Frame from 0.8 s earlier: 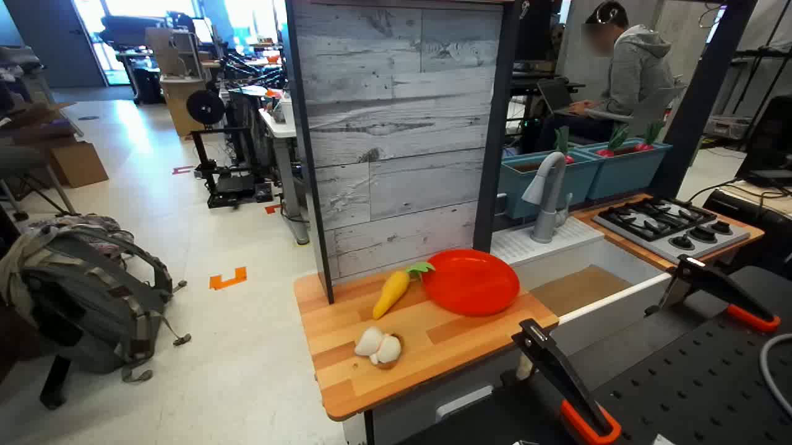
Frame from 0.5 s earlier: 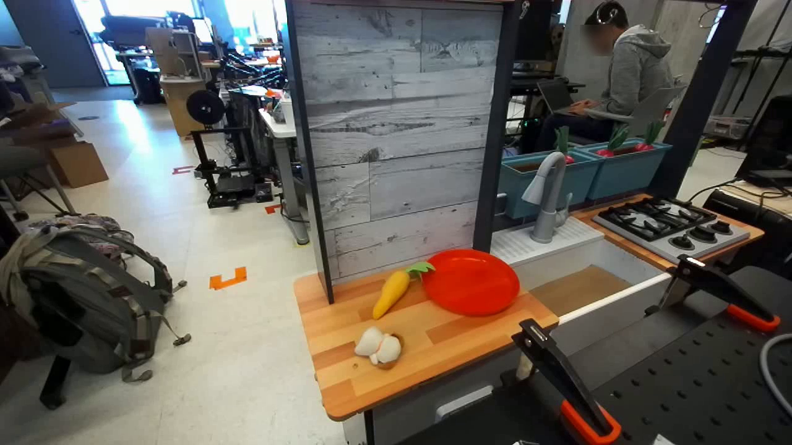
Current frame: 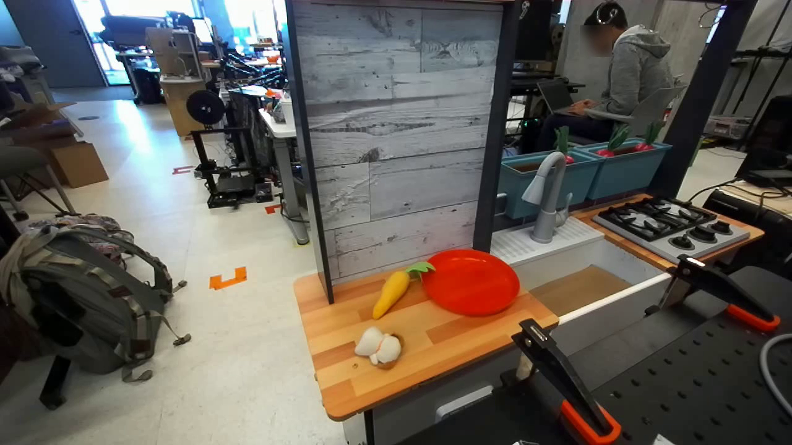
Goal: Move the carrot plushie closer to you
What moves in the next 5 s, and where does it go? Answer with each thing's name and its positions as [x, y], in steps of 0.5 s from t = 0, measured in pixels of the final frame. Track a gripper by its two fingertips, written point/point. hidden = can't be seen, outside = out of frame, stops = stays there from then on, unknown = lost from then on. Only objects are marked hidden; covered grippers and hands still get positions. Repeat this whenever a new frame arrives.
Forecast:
gripper: outside outside [646, 41]/[584, 34] [546, 156]/[483, 158] [463, 230]/[402, 225] [440, 268]/[386, 258] [434, 293]/[384, 282] [422, 295]/[374, 283] [414, 289]/[374, 279] [405, 287]/[392, 284] [395, 283]/[391, 282]

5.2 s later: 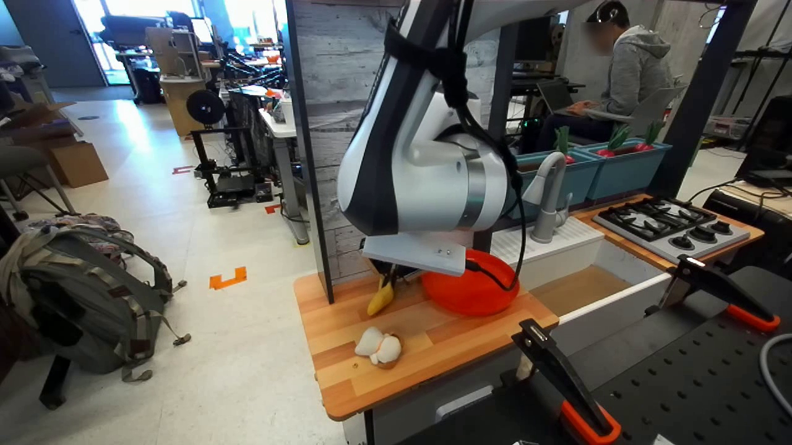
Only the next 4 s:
yellow-orange carrot plushie: [386, 289] [385, 288] [414, 295] [445, 302] [471, 309] [465, 316] [459, 323] [454, 326] [450, 326]
gripper: [389, 287]/[385, 286] [385, 288]/[380, 287] [416, 281]/[411, 280] [462, 295]/[458, 294] [473, 307]/[468, 306] [471, 322]/[466, 321] [463, 326]/[459, 325] [458, 325]/[448, 323] [469, 316]/[430, 308]

